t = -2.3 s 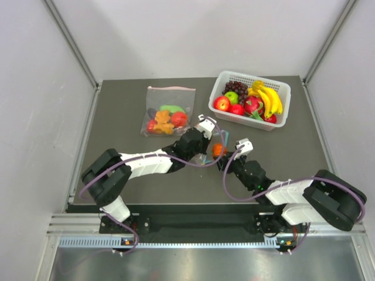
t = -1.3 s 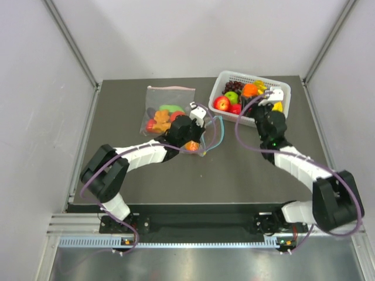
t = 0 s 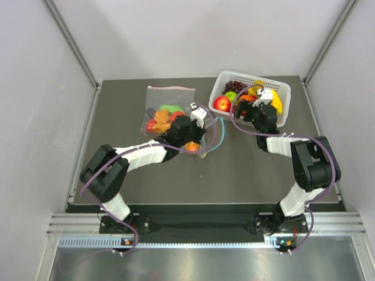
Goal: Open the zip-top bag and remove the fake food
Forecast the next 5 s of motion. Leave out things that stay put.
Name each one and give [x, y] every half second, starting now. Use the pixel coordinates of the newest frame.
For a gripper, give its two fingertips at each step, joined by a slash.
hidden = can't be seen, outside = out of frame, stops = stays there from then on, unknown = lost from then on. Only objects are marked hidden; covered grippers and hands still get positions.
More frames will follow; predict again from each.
clear bag with blue zipper: [203, 137] [203, 138] [203, 140] [205, 141] [208, 144] [213, 143] [218, 142] [223, 141] [227, 142] [232, 143] [234, 142]
green and orange toy mango: [191, 143] [190, 145] [190, 145] [190, 146] [196, 148] [204, 147] [213, 144] [217, 143] [220, 145] [223, 147] [225, 145]
toy peach: hidden [199, 127] [201, 129] [204, 132] [213, 135] [218, 134] [224, 131] [229, 132] [233, 135] stops
robot's left gripper: [206, 130]/[206, 130] [205, 132]/[205, 132] [206, 133]/[206, 133] [207, 133]/[207, 133] [214, 138]/[214, 138] [215, 138]/[215, 138] [213, 138]/[213, 138] [214, 142]/[214, 142] [215, 144]/[215, 144] stops
robot's right gripper: [234, 106]/[251, 106] [236, 106]/[255, 103] [223, 131]/[232, 124] [210, 149]/[216, 142] [202, 152]/[208, 146] [196, 152]/[208, 143] [203, 150]/[217, 142] [205, 147]/[220, 142] [210, 155]/[225, 149] [214, 156]/[229, 150] [218, 152]/[233, 149]

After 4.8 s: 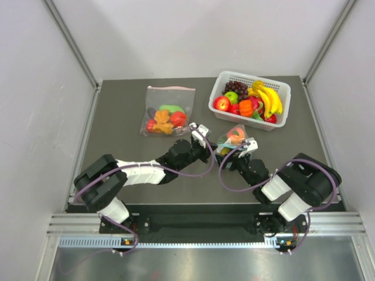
clear bag with blue zipper: [234, 142] [233, 141] [236, 140] [235, 137] [232, 131] [226, 133] [227, 133] [227, 135] [226, 136] [225, 137] [222, 138]
green and orange toy mango: [225, 146] [225, 145] [228, 145] [227, 141] [224, 134] [219, 137] [218, 138] [218, 142] [214, 142] [213, 141] [211, 141]
toy peach: [236, 136] [236, 134] [239, 135] [238, 132] [235, 126] [228, 127] [229, 126] [230, 125] [227, 125] [225, 126] [224, 128]
robot's left gripper: [216, 145]/[216, 145] [214, 147]/[214, 147] [216, 145]/[216, 145] [216, 144]/[216, 144] [215, 140]/[215, 140] [213, 142]/[213, 142] [198, 137]/[211, 149] [201, 147]/[210, 161] [206, 143]/[212, 152] [210, 147]/[210, 147] [205, 151]/[205, 151]
robot's right gripper: [217, 153]/[232, 149] [222, 151]/[232, 149] [225, 149]/[235, 148] [223, 149]/[237, 146] [218, 140]/[233, 135] [209, 145]/[223, 139] [211, 144]/[224, 137] [215, 141]/[225, 137] [217, 140]/[222, 137] [218, 140]/[219, 139] [214, 147]/[220, 143]

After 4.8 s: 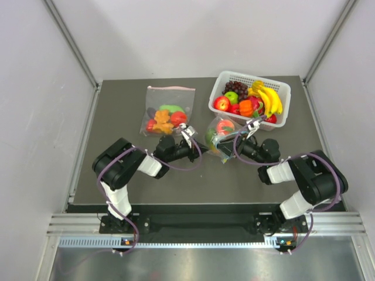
toy peach: [225, 128] [223, 129] [223, 127] [222, 126] [215, 129] [214, 129] [214, 129] [214, 129] [215, 129] [218, 131] [220, 133]
robot's left gripper: [208, 149]/[208, 149] [201, 150]/[201, 150] [201, 147]/[201, 147] [205, 153]/[205, 153] [206, 152]/[206, 152] [205, 152]/[205, 152] [203, 151]/[203, 151] [202, 150]/[202, 150] [203, 151]/[203, 151] [202, 149]/[202, 149] [201, 145]/[201, 145]
robot's right gripper: [216, 144]/[219, 141] [215, 144]/[221, 140] [216, 141]/[224, 134] [215, 142]/[222, 138] [218, 128]/[223, 125] [221, 129]/[228, 126] [233, 136]/[242, 133] [233, 138]/[241, 136] [225, 135]/[232, 132] [216, 145]/[224, 139] [212, 152]/[222, 145]

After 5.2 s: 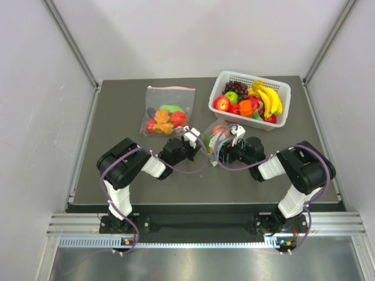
clear bag with blue zipper: [217, 141] [216, 141] [214, 140] [208, 138] [202, 139] [200, 141] stops
green and orange toy mango: [215, 145] [215, 144] [217, 145] [219, 145] [225, 141] [229, 120] [234, 80] [230, 83] [227, 88] stops
toy peach: [221, 133] [221, 133] [218, 132] [208, 130] [202, 133] [201, 136] stops
robot's left gripper: [201, 146]/[201, 146] [199, 145]/[199, 145] [193, 143]/[193, 143] [186, 142]/[186, 142] [181, 146]/[181, 146] stops
robot's right gripper: [213, 153]/[220, 148] [216, 152]/[223, 148] [219, 153]/[226, 149] [221, 153]/[228, 149] [226, 154]/[233, 150] [229, 127]/[238, 124] [233, 89]/[242, 88] [228, 89]/[241, 88] [228, 96]/[242, 94] [220, 121]/[235, 113] [217, 144]/[229, 135]

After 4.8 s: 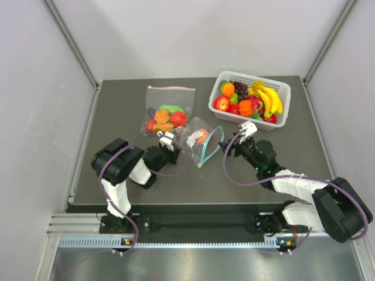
toy peach: [201, 136] [201, 136] [201, 136] [200, 137] [199, 137] [198, 138] [200, 140] [207, 144] [214, 148] [226, 144] [234, 111]
robot's right gripper: [219, 142]/[233, 134] [211, 148]/[222, 139] [204, 145]/[215, 135] [201, 146]/[212, 137] [196, 143]/[208, 133] [190, 141]/[202, 131] [191, 141]/[201, 133] [202, 148]/[212, 140] [208, 151]/[218, 142] [219, 149]/[231, 141] [233, 117]/[248, 113]

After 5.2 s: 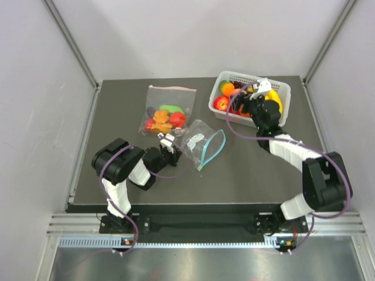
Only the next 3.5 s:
toy peach: [237, 96] [241, 83] [243, 87] [243, 90] stops
robot's left gripper: [183, 150]/[183, 150] [183, 150]/[183, 150] [183, 150]/[183, 150] [183, 150]/[183, 150] [183, 150]/[183, 150] [176, 146]/[189, 153] [169, 137]/[185, 145] [149, 128]/[168, 131]
robot's right gripper: [232, 96]/[247, 93] [234, 78]/[247, 77] [238, 83]/[252, 84] [236, 85]/[252, 85] [238, 89]/[258, 89] [235, 114]/[256, 112] [241, 132]/[263, 128] [243, 136]/[264, 132]

